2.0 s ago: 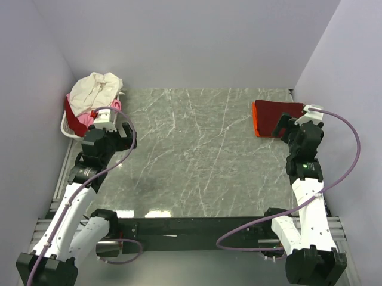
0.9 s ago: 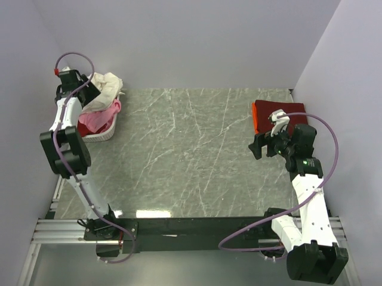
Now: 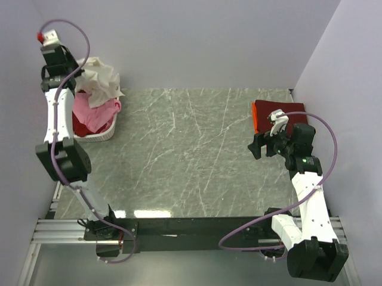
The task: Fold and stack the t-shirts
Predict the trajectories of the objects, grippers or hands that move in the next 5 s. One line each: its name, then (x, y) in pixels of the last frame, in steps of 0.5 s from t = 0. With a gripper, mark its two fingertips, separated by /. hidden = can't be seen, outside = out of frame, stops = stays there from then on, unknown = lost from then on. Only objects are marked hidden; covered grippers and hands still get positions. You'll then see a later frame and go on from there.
cream white t-shirt: (98, 82) (129, 103) (167, 132) (180, 145) (179, 151) (178, 154) (178, 154) (178, 153) stops
robot's left gripper: (77, 66)/(77, 66) (104, 33)/(104, 33) (154, 76)/(154, 76) (151, 126)/(166, 123) (175, 151)/(187, 157) (190, 168)/(200, 178) (194, 169)/(198, 172) (192, 155)/(193, 156) (199, 167)/(206, 174) (193, 160)/(200, 166) (202, 161)/(209, 168)
robot's right gripper: (249, 146)/(265, 138) (249, 145)/(266, 138) (250, 145)/(268, 137) (246, 150)/(262, 140) (225, 159)/(233, 148) (211, 152)/(219, 150) (208, 157)/(212, 156) (210, 143)/(210, 143) stops

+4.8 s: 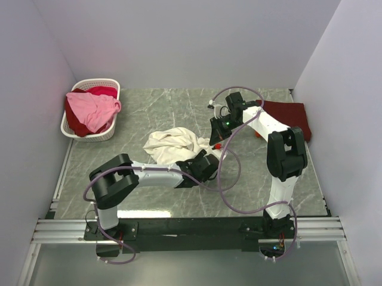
cream white t-shirt: (179, 151) (179, 151) (179, 151) (179, 151) (190, 148) (209, 129) (214, 123) (217, 125) (222, 130) (215, 113) (202, 112)
robot's left gripper: (199, 163)/(206, 170) (200, 163)/(206, 170) (195, 164)/(200, 169) (194, 166)/(195, 166) (189, 143)/(189, 143) (145, 99)/(145, 99) (118, 98)/(118, 98) (112, 121)/(112, 121) (128, 126)/(128, 126) (134, 105)/(134, 105) (120, 75)/(120, 75)
robot's right gripper: (210, 144)/(210, 144) (210, 144)/(210, 144) (210, 145)/(210, 145) (210, 145)/(210, 145) (216, 132)/(216, 132) (248, 88)/(248, 88) (301, 73)/(301, 73) (313, 69)/(313, 69) (291, 73)/(291, 73) (276, 65)/(276, 65) (277, 61)/(277, 61)

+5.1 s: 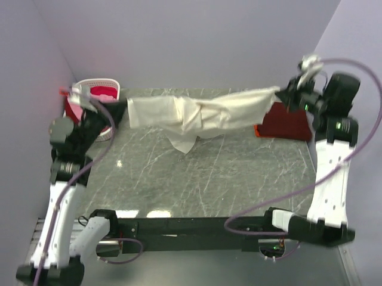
cream white t-shirt: (198, 114) (206, 185) (206, 185) (206, 185) (206, 184) (202, 169) (195, 110) (196, 111) (221, 131) (206, 139) (205, 148)
robot's left gripper: (128, 101)/(128, 101) (149, 166)/(158, 171) (154, 159)/(165, 155) (166, 153)/(177, 151) (173, 155)/(175, 154) (171, 128)/(171, 128) (153, 78)/(153, 78) (130, 64)/(130, 64) (142, 50)/(142, 50) (165, 84)/(175, 82) (150, 100)/(163, 99)
robot's right gripper: (276, 91)/(276, 91) (268, 174)/(278, 164) (240, 153)/(247, 147) (229, 148)/(237, 143) (223, 154)/(228, 151) (222, 129)/(222, 129) (238, 89)/(238, 89) (259, 78)/(259, 78) (276, 75)/(276, 75) (247, 81)/(251, 79) (239, 122)/(248, 112)

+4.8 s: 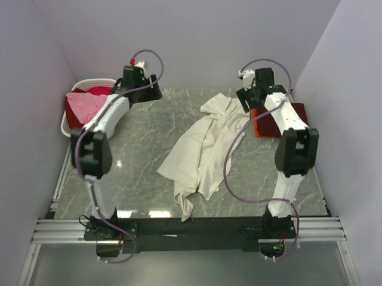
cream white t-shirt: (205, 148) (205, 148) (205, 148) (205, 148) (201, 147) (196, 145) (192, 143) (192, 143) (191, 143) stops
robot's left gripper: (150, 98)/(163, 96) (157, 155)/(169, 155) (156, 171)/(167, 170) (161, 166)/(161, 166) (145, 137)/(145, 137) (135, 101)/(137, 100) (132, 100)/(141, 98) (165, 164)/(172, 172) (155, 151)/(164, 160) (148, 148)/(162, 161) (152, 150)/(166, 163)
robot's right gripper: (244, 109)/(255, 103) (225, 182)/(224, 170) (219, 186)/(217, 173) (225, 176)/(224, 163) (222, 174)/(222, 174) (259, 164)/(259, 164) (272, 166)/(277, 156) (252, 182)/(254, 170) (243, 162)/(243, 162) (233, 139)/(240, 131) (237, 180)/(238, 170)

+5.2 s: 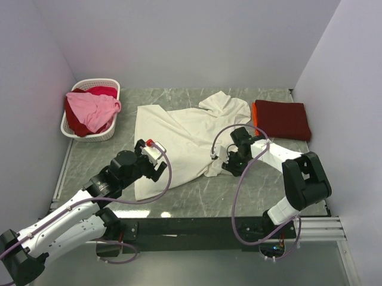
cream white t-shirt: (189, 142) (186, 140) (186, 140) (186, 140) (186, 140) (186, 140) (186, 140) (188, 138) (197, 123) (205, 74) (198, 157)
robot's left gripper: (153, 150)/(166, 164) (153, 150)/(166, 164) (154, 151)/(167, 165) (158, 154)/(170, 168) (158, 154)/(170, 168) (168, 167)/(176, 184) (165, 178)/(169, 191) (165, 185)/(165, 186) (146, 116)/(146, 116) (127, 62)/(127, 62) (158, 163)/(158, 163)
robot's right gripper: (234, 176)/(235, 171) (209, 152)/(210, 147) (219, 144)/(222, 128) (214, 159)/(212, 146) (210, 156)/(209, 151) (213, 145)/(213, 145) (230, 141)/(230, 141) (238, 141)/(238, 141) (242, 90)/(242, 90) (282, 47)/(282, 47) (277, 161)/(277, 161)

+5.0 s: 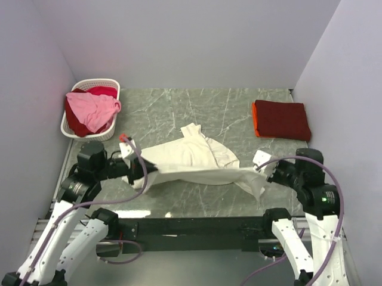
cream white t-shirt: (197, 163) (203, 163) (193, 100) (208, 156) (203, 175) (203, 175) (203, 175) (203, 175) (203, 175) (204, 174) (212, 166)
robot's left gripper: (158, 167)/(158, 167) (158, 132)/(158, 132) (144, 44)/(144, 44) (155, 148)/(155, 149) (164, 166)/(165, 176) (159, 142)/(169, 142) (150, 144)/(161, 147) stops
robot's right gripper: (276, 166)/(276, 166) (266, 138)/(266, 138) (284, 53)/(284, 53) (281, 146)/(281, 146) (269, 171)/(274, 157) (231, 134)/(238, 130) (225, 129)/(225, 129) (222, 128)/(226, 126) (203, 147)/(209, 143) (208, 145)/(208, 145) (261, 129)/(261, 129)

